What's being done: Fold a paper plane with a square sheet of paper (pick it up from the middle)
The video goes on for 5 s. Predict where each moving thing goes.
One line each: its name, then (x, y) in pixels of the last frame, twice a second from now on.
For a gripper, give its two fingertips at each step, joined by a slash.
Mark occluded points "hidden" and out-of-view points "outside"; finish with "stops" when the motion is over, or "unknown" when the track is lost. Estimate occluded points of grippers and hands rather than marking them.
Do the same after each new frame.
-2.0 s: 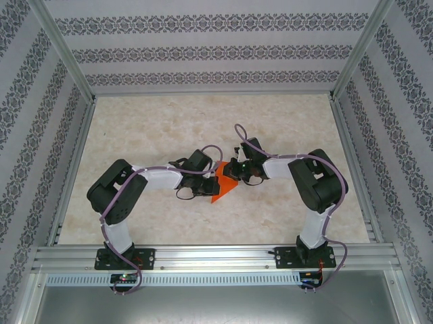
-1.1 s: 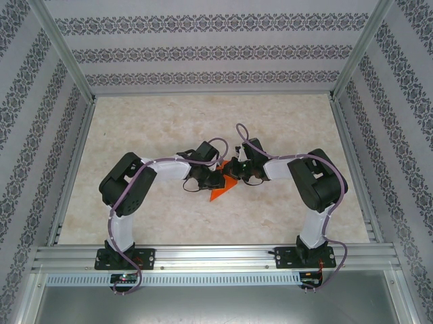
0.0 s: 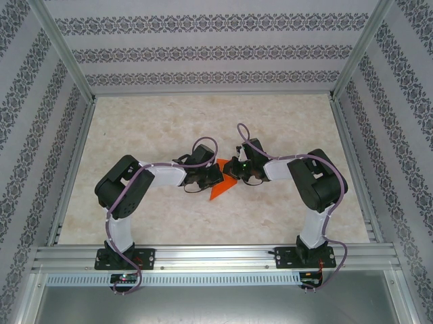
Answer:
robot's left gripper: (221, 181)/(222, 181) (221, 184)/(222, 184) (218, 193)/(220, 192) (219, 196)/(220, 196) (222, 201)/(222, 201) (212, 213)/(213, 213) (226, 188)/(226, 187) (222, 192)/(222, 192) stops
robot's right gripper: (222, 173)/(223, 173) (222, 173)/(222, 173) (221, 173)/(221, 174) (221, 173)/(221, 174) (221, 174)/(221, 174) (220, 173)/(220, 174) (220, 173)/(221, 173) (222, 171)/(223, 171) (219, 176)/(220, 177) (230, 160)/(231, 160) (236, 159)/(239, 161)

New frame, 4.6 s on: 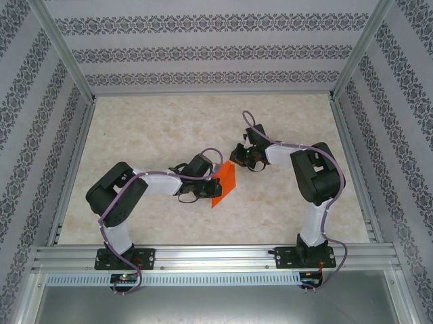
robot's left gripper: (220, 194)/(220, 194) (219, 188)/(221, 188) (210, 186)/(212, 186) (210, 189)/(212, 188) (211, 189)/(212, 189) (211, 189)/(212, 189) (211, 189)/(212, 189) (212, 189)/(213, 189) (214, 190)/(215, 190) stops
robot's right gripper: (231, 159)/(232, 160) (236, 167)/(241, 170) (231, 179)/(238, 183) (229, 181)/(236, 185) (229, 181)/(235, 185) (226, 180)/(232, 184) (230, 183)/(236, 188) (227, 183)/(232, 188) (225, 182)/(230, 188) (222, 176)/(226, 180) (223, 180)/(227, 183)

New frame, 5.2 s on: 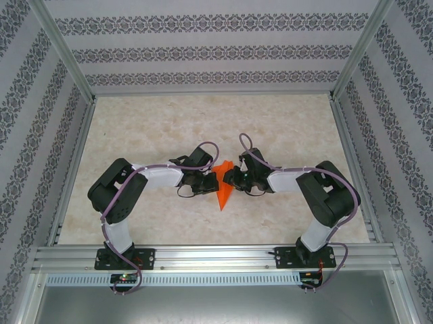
orange paper sheet: (224, 182) (223, 182) (221, 183) stops
robot's left gripper: (216, 191)/(217, 190) (215, 190)/(217, 189) (201, 171)/(205, 170) (162, 174)/(167, 171) (153, 177)/(160, 173) (163, 181)/(171, 177) (187, 181)/(195, 178) (192, 182)/(200, 179) (194, 182)/(202, 179) (194, 184)/(205, 179) (201, 188)/(209, 184)
robot's right gripper: (223, 181)/(226, 183) (223, 181)/(224, 181) (234, 165)/(234, 165) (243, 170)/(245, 169) (216, 182)/(221, 180) (214, 173)/(224, 174) (222, 185)/(222, 185) (223, 189)/(224, 189) (227, 190)/(228, 190) stops

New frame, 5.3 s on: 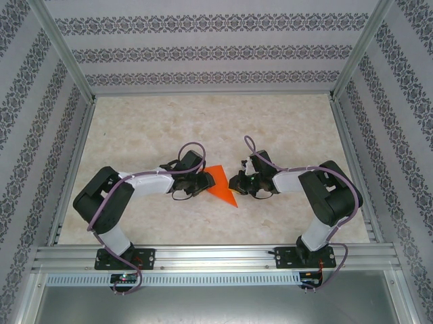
robot's left gripper: (204, 189)/(212, 185) (209, 186)/(215, 183) (214, 182)/(217, 180) (215, 177)/(215, 177) (214, 179)/(214, 179) (214, 180)/(214, 180) (214, 179)/(214, 179) (214, 179)/(214, 179) (211, 175)/(214, 173) (194, 167)/(202, 162) (200, 173)/(209, 167)
robot's right gripper: (227, 188)/(228, 189) (227, 188)/(228, 189) (227, 187)/(229, 189) (232, 180)/(237, 182) (226, 197)/(234, 193) (218, 196)/(226, 189) (218, 194)/(223, 189) (221, 190)/(223, 188) (221, 188)/(221, 188) stops

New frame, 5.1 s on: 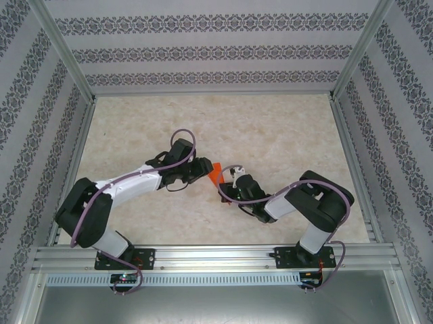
robot's left gripper: (202, 174)/(210, 169) (214, 177)/(223, 171) (216, 178)/(226, 172) (220, 173)/(229, 167) (221, 176)/(229, 170) (221, 176)/(230, 170) (223, 171)/(234, 164) (225, 174)/(235, 168) (225, 177)/(236, 171) stops
robot's right gripper: (219, 186)/(219, 186) (222, 185)/(222, 185) (221, 185)/(221, 185) (221, 185)/(221, 185) (221, 185)/(224, 186) (227, 191)/(228, 191) (228, 191)/(228, 191) (229, 191)/(229, 191) (229, 191)/(229, 191) (231, 196)/(232, 197) (233, 195)/(237, 197)

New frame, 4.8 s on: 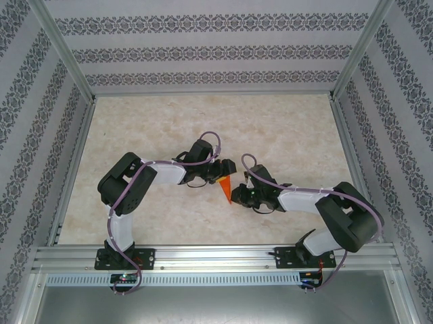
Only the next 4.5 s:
robot's right gripper: (231, 199)/(233, 200) (228, 190)/(233, 193) (227, 192)/(231, 194) (228, 196)/(229, 197) (228, 197)/(230, 198) (230, 202)/(231, 203) (232, 197)/(234, 197) (221, 190)/(221, 190) (224, 194)/(224, 194) (225, 198)/(225, 198)

